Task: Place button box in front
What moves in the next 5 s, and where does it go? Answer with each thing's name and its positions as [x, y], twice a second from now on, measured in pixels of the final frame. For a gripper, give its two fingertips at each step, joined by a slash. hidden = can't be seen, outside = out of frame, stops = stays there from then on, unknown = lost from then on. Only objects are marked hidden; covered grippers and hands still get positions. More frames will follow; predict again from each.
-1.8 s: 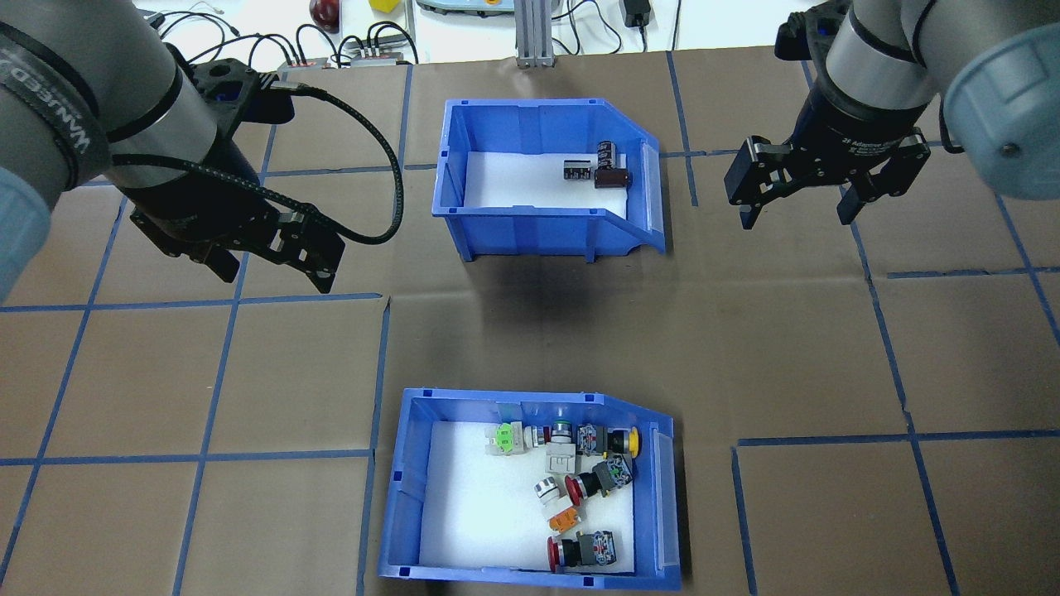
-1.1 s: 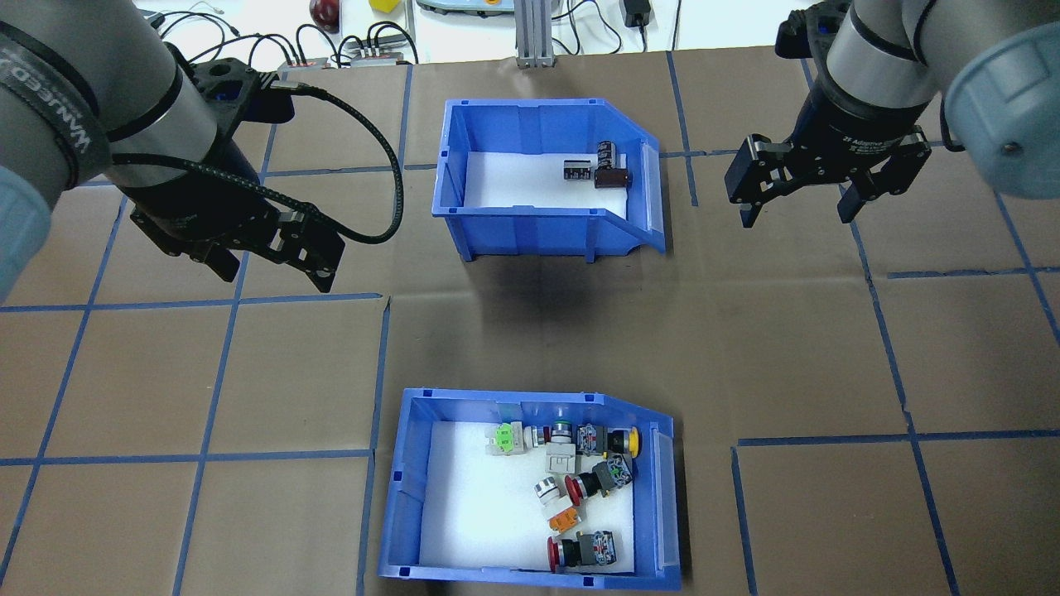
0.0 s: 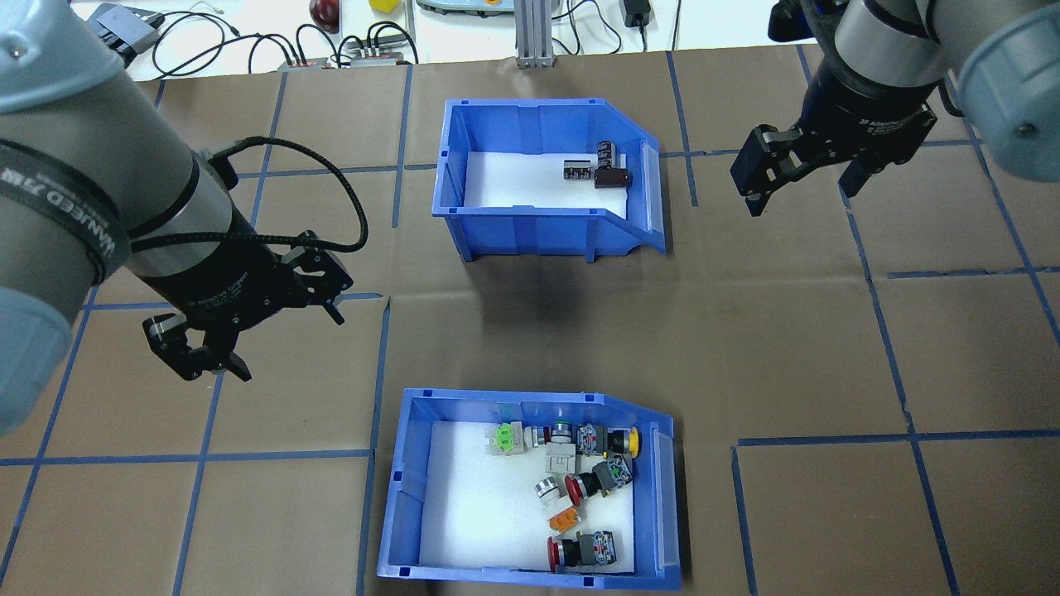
blue bin with push buttons: [532, 487] [532, 487] [532, 487] [532, 487] [532, 487] [532, 487] [535, 494] [542, 484] [528, 433] [482, 345] [498, 233]
blue bin with black capacitors: [548, 177] [548, 177] [548, 177] [548, 177] [548, 177] [548, 177] [548, 177] [550, 172] [584, 136] [683, 91] [782, 109]
robot's left gripper: [250, 373]/[334, 322] [304, 483]/[352, 395] [399, 574]/[425, 478] outside/[477, 529] outside/[496, 547] outside/[505, 563] [506, 589]/[507, 589] [523, 579]/[523, 579] [506, 528]/[506, 528] [452, 431]/[452, 431] [464, 304]/[464, 303]
robot's right gripper: [755, 207]/[842, 190] [745, 162]/[814, 128] [680, 132]/[722, 82] [588, 174]/[605, 118] [529, 222]/[529, 166] [527, 249]/[524, 195] [529, 257]/[528, 229] [533, 231]/[532, 226] [558, 186]/[558, 181] [667, 138]/[667, 133] [772, 149]/[772, 144]

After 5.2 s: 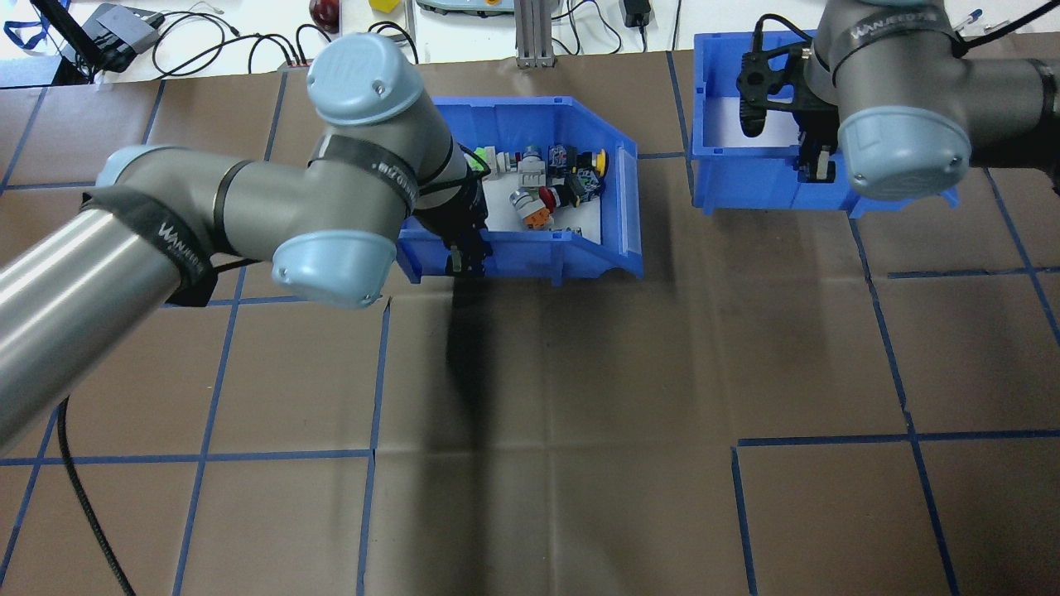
blue bin with push buttons: [513, 187] [542, 148] [551, 154] [552, 163] [553, 168] [549, 172] stops
blue bin with black capacitors: [818, 123] [841, 175] [844, 215] [835, 242] [828, 262] [823, 277] [819, 305] [796, 340] [755, 359] [721, 356] [669, 350]
robot's left gripper: [486, 255]/[486, 254] [518, 202]/[518, 201] [526, 212]/[526, 209] [528, 219]/[528, 214] [531, 226]/[531, 218] [529, 239]/[529, 194] [518, 228]/[519, 176] [404, 210]/[442, 155] [289, 220]/[375, 186] [259, 278]/[354, 275] [246, 304]/[342, 306]
robot's right gripper: [801, 170]/[801, 165] [849, 228]/[849, 223] [855, 270]/[854, 265] [846, 298]/[846, 292] [844, 319]/[843, 313] [842, 336]/[841, 330] [838, 362]/[837, 356] [812, 414]/[811, 407] [759, 435]/[758, 426] [719, 433]/[718, 424] [664, 423]/[664, 414]

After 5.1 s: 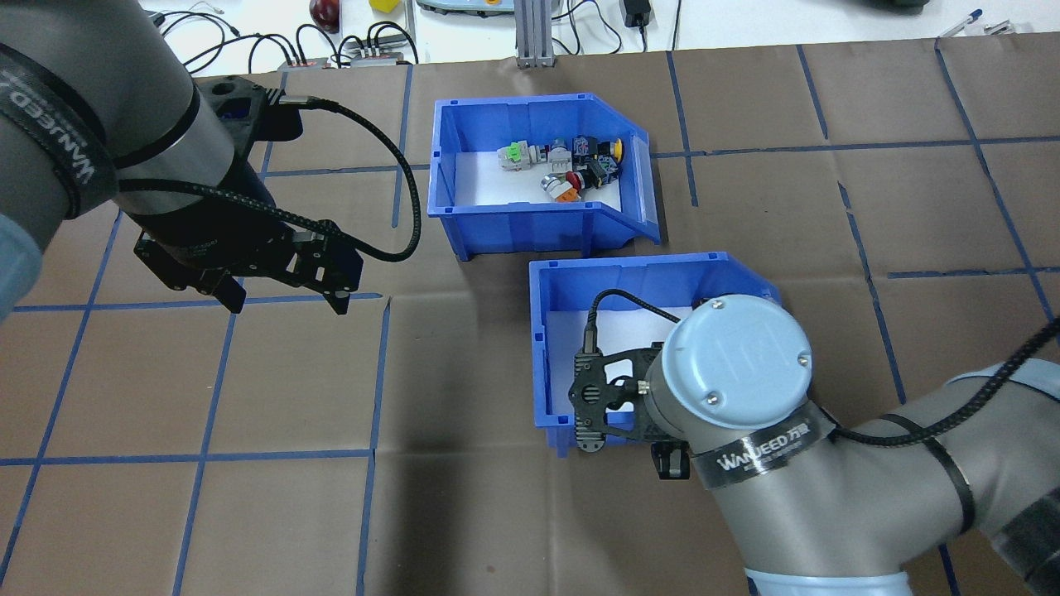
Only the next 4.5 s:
blue bin with black capacitors: [662, 349] [624, 356] [609, 368] [605, 378] stops
robot's left gripper: [245, 304]/[341, 306] [237, 303]/[332, 305] [221, 298]/[314, 302] stops
robot's right gripper: [657, 423]/[657, 415] [608, 432]/[608, 423] [593, 466]/[594, 398] [591, 470]/[595, 392] [606, 443]/[614, 358] [675, 327]/[704, 248] [730, 244]/[800, 196] [737, 203]/[823, 187] [737, 203]/[826, 200] [738, 203]/[827, 201]

